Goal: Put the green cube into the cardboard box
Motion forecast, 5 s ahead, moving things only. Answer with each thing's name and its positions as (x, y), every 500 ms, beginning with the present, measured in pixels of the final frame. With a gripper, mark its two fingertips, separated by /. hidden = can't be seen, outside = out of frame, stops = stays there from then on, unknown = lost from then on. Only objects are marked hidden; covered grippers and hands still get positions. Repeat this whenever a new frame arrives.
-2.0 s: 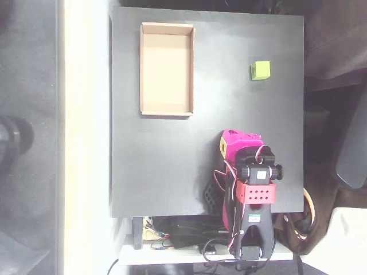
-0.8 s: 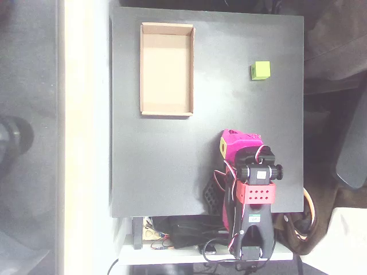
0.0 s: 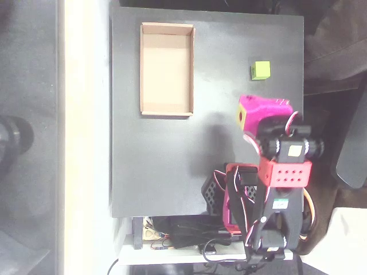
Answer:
gripper: (245, 96)/(245, 96) (254, 57)/(254, 57) (277, 50)/(277, 50) (278, 53)/(292, 58) (273, 48)/(294, 56) (253, 58)/(274, 64) (247, 67)/(267, 72) (244, 73)/(264, 78) (246, 76)/(265, 82) (247, 76)/(258, 79) (247, 73)/(257, 76)

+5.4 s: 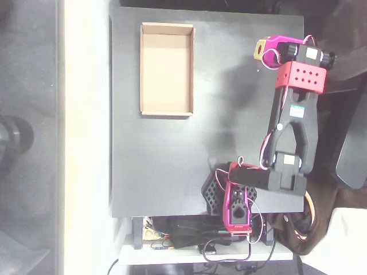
green cube: hidden (279, 25) (254, 32) (213, 45) (171, 58) (167, 57) (166, 56) hidden hidden hidden (166, 56)
gripper: (261, 52)/(272, 55) (277, 33)/(291, 37) (225, 31)/(240, 30) (170, 52)/(184, 46) (166, 68)/(177, 62) (162, 67)/(172, 62) (163, 69)/(173, 65) (161, 70)/(181, 61) (158, 63)/(179, 53) (165, 36)/(190, 23) (221, 29)/(250, 20)

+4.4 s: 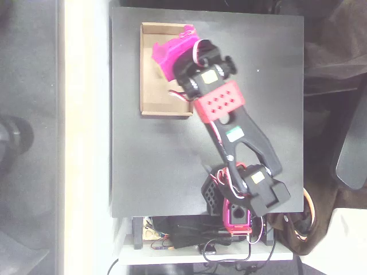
gripper: (160, 42)/(184, 30) (205, 23)/(233, 11) (251, 50)/(277, 47) (250, 78)/(253, 77) (240, 98)/(241, 98) (233, 109)/(233, 109) (229, 128)/(229, 128) (228, 131)/(228, 131) stops

